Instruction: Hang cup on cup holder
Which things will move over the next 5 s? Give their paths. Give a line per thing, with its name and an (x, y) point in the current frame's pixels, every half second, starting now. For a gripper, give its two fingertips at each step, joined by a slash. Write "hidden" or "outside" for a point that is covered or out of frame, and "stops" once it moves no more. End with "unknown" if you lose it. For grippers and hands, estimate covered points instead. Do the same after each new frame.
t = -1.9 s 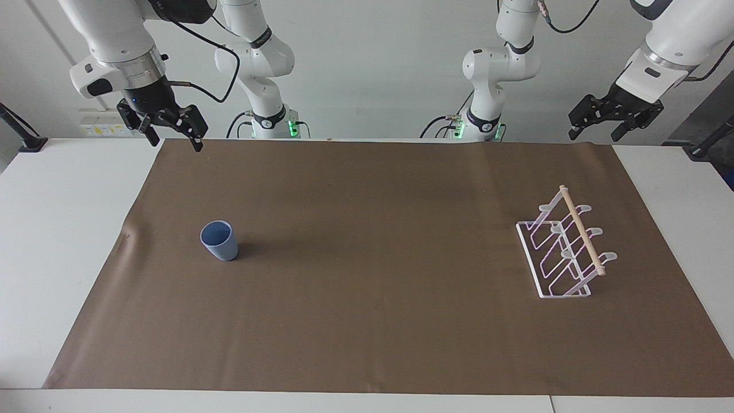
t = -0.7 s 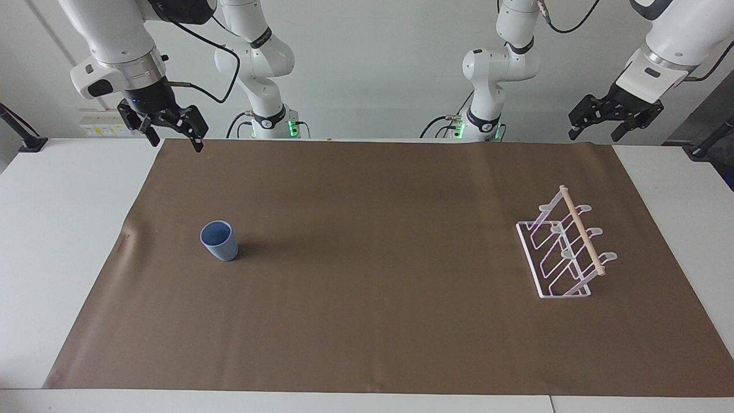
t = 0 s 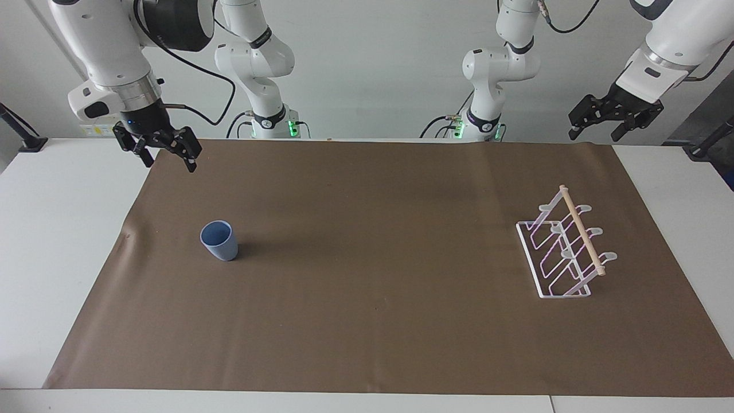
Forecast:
blue cup: (220, 241) (220, 241) (220, 241) (220, 241) (220, 241) (220, 240) (226, 231) (249, 208) (280, 184) (315, 157) (349, 146)
robot's right gripper: (152, 163)/(192, 168) (166, 208)/(204, 210) (177, 235)/(212, 235) (183, 238)/(217, 237) (190, 241)/(212, 240) (204, 242)/(206, 242) (203, 234)/(205, 233) (229, 211)/(231, 211) (262, 195)/(263, 194) (295, 168)/(295, 166) (331, 159)/(331, 157)

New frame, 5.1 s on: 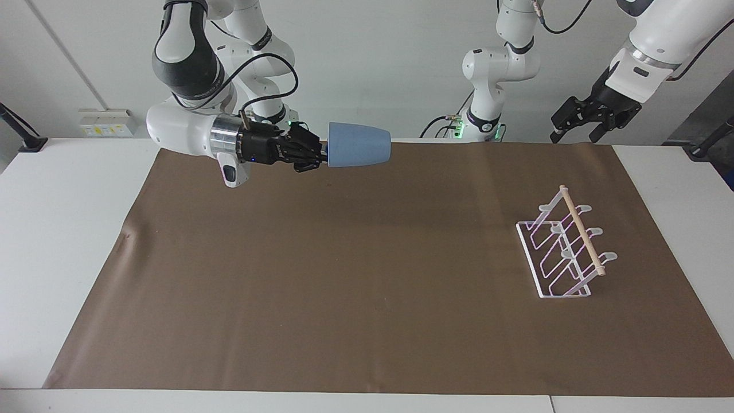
blue cup: (359, 145) (372, 149) (393, 155) (398, 156) (400, 156) (400, 157) (400, 157) (400, 157) (400, 157) (400, 157) (395, 162)
robot's left gripper: (557, 140)/(594, 139) (524, 134)/(542, 129) (486, 131)/(489, 118) (470, 148)/(457, 119) (462, 168)/(443, 132) (436, 165)/(420, 128) (425, 170)/(409, 133) (416, 173)/(401, 138) (414, 174)/(401, 144) stops
robot's right gripper: (342, 157)/(342, 156) (358, 160)/(358, 159) (377, 164)/(377, 163) (381, 165)/(381, 165) (383, 165)/(383, 164) (383, 165)/(383, 164) (381, 167)/(381, 166) (382, 166)/(382, 165) (382, 166)/(382, 166) (382, 167)/(382, 166) (380, 170)/(381, 159)

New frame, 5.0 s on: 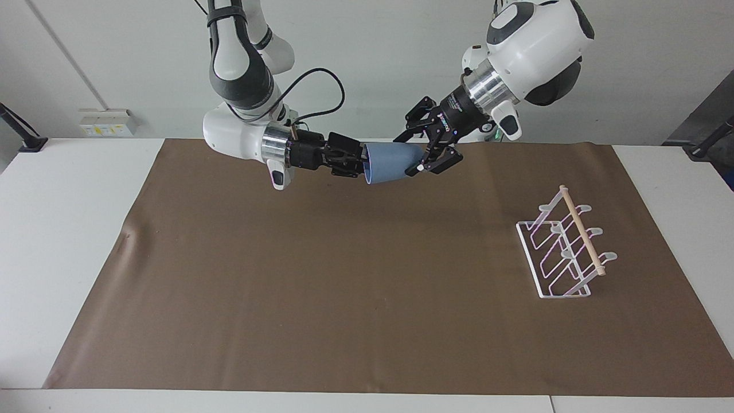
blue cup: (395, 162) (395, 162) (395, 162) (404, 172) (429, 191) (482, 213) (537, 225) (569, 238) (574, 248) (571, 255) (570, 256)
robot's left gripper: (409, 173)/(398, 146) (409, 173)/(398, 146) (409, 173)/(398, 146) (418, 180)/(407, 155) (442, 198)/(434, 177) (494, 220)/(491, 201) (546, 231)/(549, 214) (574, 243)/(584, 225) (581, 253)/(594, 235) (570, 260)/(586, 243) (568, 260)/(584, 244)
robot's right gripper: (380, 170)/(381, 159) (379, 171)/(380, 159) (359, 182)/(365, 164) (323, 193)/(333, 176) (274, 207)/(299, 192) (231, 215)/(267, 205) (183, 206)/(225, 199) (156, 162)/(198, 162) stops

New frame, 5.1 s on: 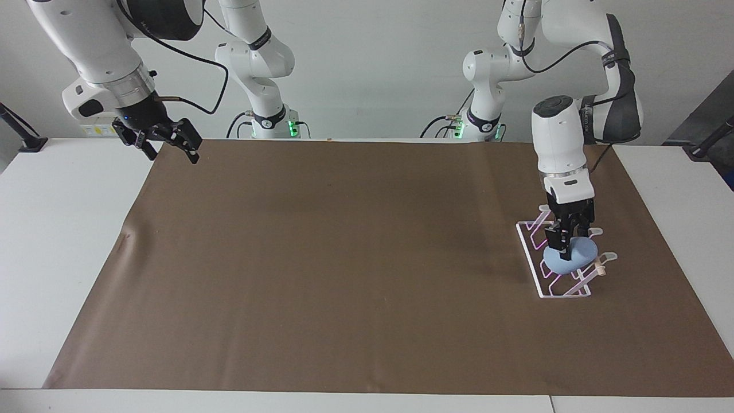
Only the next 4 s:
blue cup: (570, 256) (569, 255) (557, 266) stops
robot's left gripper: (569, 259)/(585, 244) (568, 259)/(585, 244) (568, 259)/(585, 243) (572, 253)/(591, 236) (569, 229)/(587, 211) (570, 207)/(595, 192) (581, 183)/(614, 175) (578, 160)/(619, 157) (570, 146)/(612, 146)

